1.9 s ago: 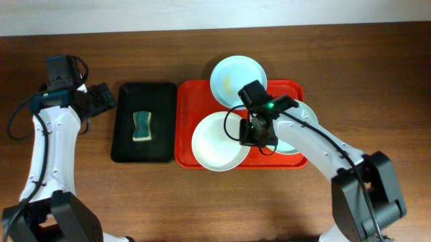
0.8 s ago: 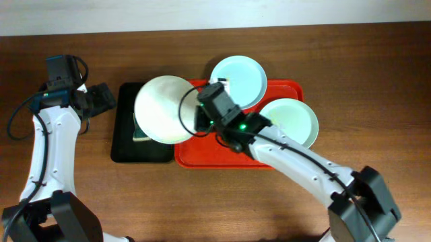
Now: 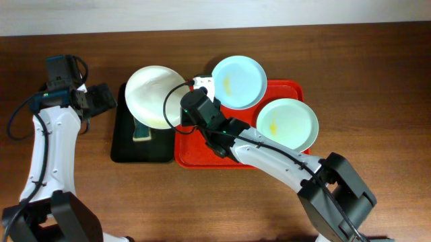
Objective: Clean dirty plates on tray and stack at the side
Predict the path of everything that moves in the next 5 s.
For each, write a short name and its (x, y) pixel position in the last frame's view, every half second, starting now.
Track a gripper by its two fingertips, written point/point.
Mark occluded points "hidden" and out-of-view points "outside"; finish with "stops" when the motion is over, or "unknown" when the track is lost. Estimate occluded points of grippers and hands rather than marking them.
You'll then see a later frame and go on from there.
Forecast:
white plate: (157, 97) (153, 86) (149, 74) (140, 63) (142, 58) (146, 64) (152, 95) (163, 112) (225, 86) (308, 86) (357, 121)
robot's right gripper: (191, 98)/(191, 98) (188, 86)/(188, 86) (185, 68)/(185, 68) (174, 55)/(174, 55) (178, 52)/(179, 52) (180, 53)/(180, 53) (188, 91)/(188, 91) (191, 108)/(191, 108) (251, 89)/(251, 89) (336, 104)/(336, 104) (384, 150)/(384, 150)

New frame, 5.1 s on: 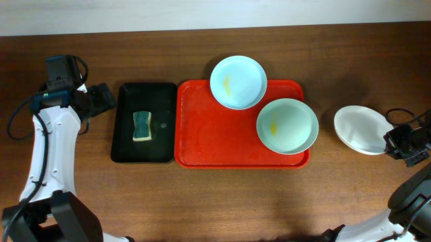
white plate: (364, 130) (345, 120) (339, 120) stops
light blue plate: (238, 82) (238, 82) (238, 82) (238, 82) (238, 82) (238, 82) (238, 82) (234, 88) (223, 108) (217, 124) (219, 128)
robot's right gripper: (386, 152)/(386, 152) (366, 139)/(366, 139) (355, 133)/(368, 144) (310, 91)/(335, 97) (250, 84)/(278, 80) (256, 82)/(268, 80) (259, 80)/(269, 79) (262, 80)/(262, 80) (250, 104)/(250, 104) (244, 118)/(244, 118) (240, 120)/(251, 119)

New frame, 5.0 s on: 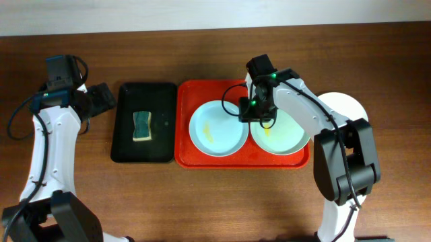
robot's left gripper: (74, 115)/(107, 100) (74, 115)/(107, 100) (74, 115)/(107, 100) (74, 115)/(107, 100) (75, 115)/(107, 100) (75, 115)/(107, 100) (75, 115)/(107, 100) (75, 115)/(107, 100) (75, 115)/(107, 100) (95, 116)/(124, 100) (147, 113)/(164, 112)
robot's right gripper: (240, 120)/(251, 119) (238, 109)/(263, 116) (257, 109)/(280, 121) (244, 119)/(270, 126) (244, 116)/(249, 116) (244, 122)/(251, 121) (243, 118)/(248, 117) (245, 118)/(245, 118) (243, 121)/(243, 121) (244, 124)/(244, 124) (244, 125)/(244, 125)

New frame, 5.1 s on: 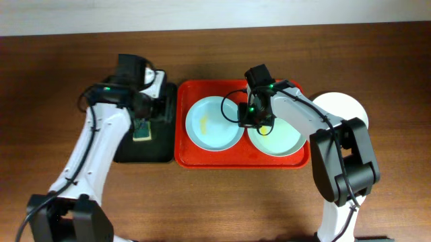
light blue plate: (215, 124) (215, 124) (215, 124) (215, 124) (215, 124) (215, 124) (215, 124) (217, 125) (215, 130) (210, 138) (208, 137)
green and yellow sponge: (142, 126) (142, 126) (142, 126) (142, 126) (141, 126) (141, 126) (141, 126) (141, 126) (140, 117) (136, 106) (133, 110)
robot's left gripper: (152, 110)/(171, 111) (151, 111)/(170, 114) (139, 122)/(152, 123) (136, 127)/(148, 127) (138, 127)/(148, 127) (136, 127)/(149, 126) (135, 125)/(147, 123) (140, 125)/(143, 125) (140, 120)/(140, 120) (135, 105)/(135, 105) (132, 107)/(132, 107)
robot's right gripper: (244, 125)/(244, 125) (245, 125)/(245, 125) (245, 126)/(245, 126) (246, 126)/(246, 126) (246, 126)/(246, 126) (246, 126)/(246, 126) (246, 126)/(246, 126) (247, 126)/(247, 126) (241, 131)/(241, 131) (237, 134)/(237, 134) (238, 132)/(238, 132)

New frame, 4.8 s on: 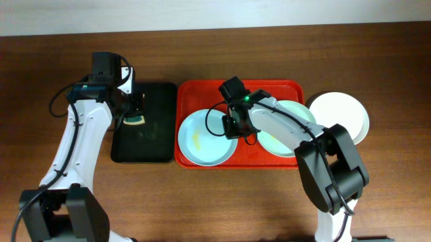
light blue plate: (208, 137) (209, 136) (209, 136) (209, 134) (210, 130) (214, 125) (219, 122) (216, 124) stops
green and yellow sponge: (134, 110) (133, 110) (133, 110) (140, 116) (161, 112) (182, 110) (199, 109) (200, 109) (202, 116) (216, 120) (205, 108)
robot's left gripper: (133, 107)/(133, 107) (132, 108)/(132, 108) (131, 107)/(131, 107) (132, 117)/(132, 117) (146, 106)/(146, 106) (185, 103)/(185, 103) (199, 109)/(199, 109) (202, 104)/(202, 104) (203, 113)/(203, 113) (221, 118)/(221, 118) (206, 104)/(206, 104)
robot's right gripper: (236, 132)/(236, 132) (238, 132)/(238, 132) (238, 132)/(238, 132) (238, 132)/(238, 132) (238, 132)/(238, 132) (249, 124)/(249, 124) (246, 126)/(246, 126) stops

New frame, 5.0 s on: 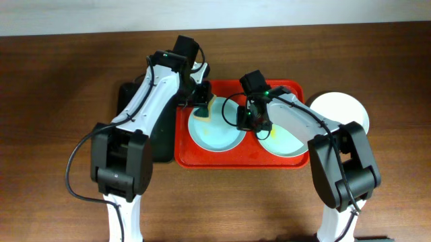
light blue plate: (217, 124) (217, 124) (220, 122) (219, 123) (218, 123) (219, 123) (219, 123) (218, 121) (217, 108) (216, 94) (209, 82)
green and yellow sponge: (205, 108) (201, 127) (217, 124) (204, 116) (201, 113) (206, 118) (218, 122) (203, 115) (178, 116) (153, 118) (137, 118)
robot's left gripper: (206, 104)/(206, 104) (202, 125)/(202, 125) (221, 122)/(221, 122) (198, 109)/(198, 109) (201, 109)/(201, 109) (205, 119)/(205, 119) (232, 124)/(232, 124) (198, 102)/(198, 102) (150, 107)/(150, 107) (131, 117)/(131, 117) (136, 116)/(136, 116)
robot's right gripper: (246, 127)/(246, 127) (246, 127)/(246, 127) (248, 126)/(248, 126) (247, 126)/(247, 126) (247, 127)/(247, 127) (247, 127)/(247, 127) (247, 127)/(247, 127) (243, 129)/(248, 129) (245, 128)/(245, 128) (248, 126)/(248, 126) (229, 82)/(229, 82)

